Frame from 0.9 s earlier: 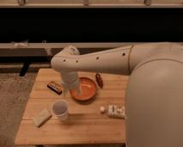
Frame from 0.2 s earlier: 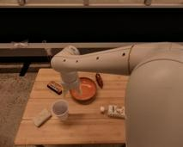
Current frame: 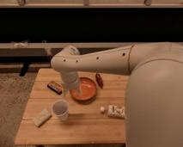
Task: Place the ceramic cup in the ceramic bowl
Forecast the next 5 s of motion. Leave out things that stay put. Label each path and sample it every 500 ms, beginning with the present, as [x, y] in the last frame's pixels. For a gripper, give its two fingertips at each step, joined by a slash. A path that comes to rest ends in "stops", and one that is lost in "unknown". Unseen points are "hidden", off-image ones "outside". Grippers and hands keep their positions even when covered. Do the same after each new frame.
white cup: [60, 110] [60, 110] [60, 110] [60, 110] [60, 110] [60, 110] [62, 111] [62, 107] [64, 93] [72, 85] [80, 81]
robot's right gripper: [64, 97]/[82, 95] [64, 97]/[82, 95] [64, 97]/[82, 95] [63, 98]/[81, 96] [63, 104]/[80, 101] [64, 108]/[81, 106] [67, 111]/[76, 110] [69, 107]/[70, 107] [71, 93]/[73, 93] [82, 81]/[83, 81] [81, 82]/[93, 84]

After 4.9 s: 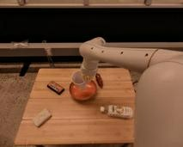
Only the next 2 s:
white cup: [79, 80] [82, 85] [84, 88] [80, 88] [78, 88]
robot's right gripper: [81, 81]/[91, 83] [79, 83]/[97, 87] [78, 87]/[95, 91] [76, 87]/[94, 90] [70, 80]/[90, 82]

